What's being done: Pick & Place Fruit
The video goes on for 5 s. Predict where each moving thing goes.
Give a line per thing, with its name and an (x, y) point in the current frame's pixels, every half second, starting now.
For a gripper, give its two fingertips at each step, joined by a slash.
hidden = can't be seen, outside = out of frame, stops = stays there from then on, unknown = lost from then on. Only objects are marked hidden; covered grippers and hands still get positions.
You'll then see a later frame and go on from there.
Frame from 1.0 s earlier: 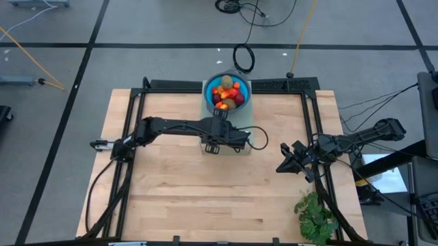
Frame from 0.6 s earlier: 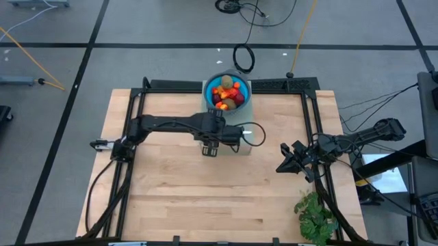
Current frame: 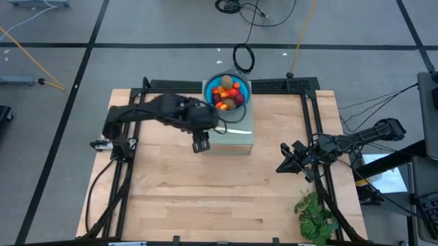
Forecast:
robot's left gripper: (205, 124)/(207, 134) (196, 119)/(196, 120) (192, 121)/(192, 122) (197, 125)/(197, 125) (191, 124)/(191, 125) (177, 124)/(177, 124) (166, 129)/(166, 129) (157, 130)/(157, 130) (154, 133)/(154, 134) (163, 135)/(163, 136) (170, 140)/(170, 140)
robot's right gripper: (276, 171)/(276, 171) (276, 171)/(276, 171) (276, 171)/(276, 171) (272, 165)/(272, 165) (271, 153)/(271, 153) (275, 145)/(275, 145) stops

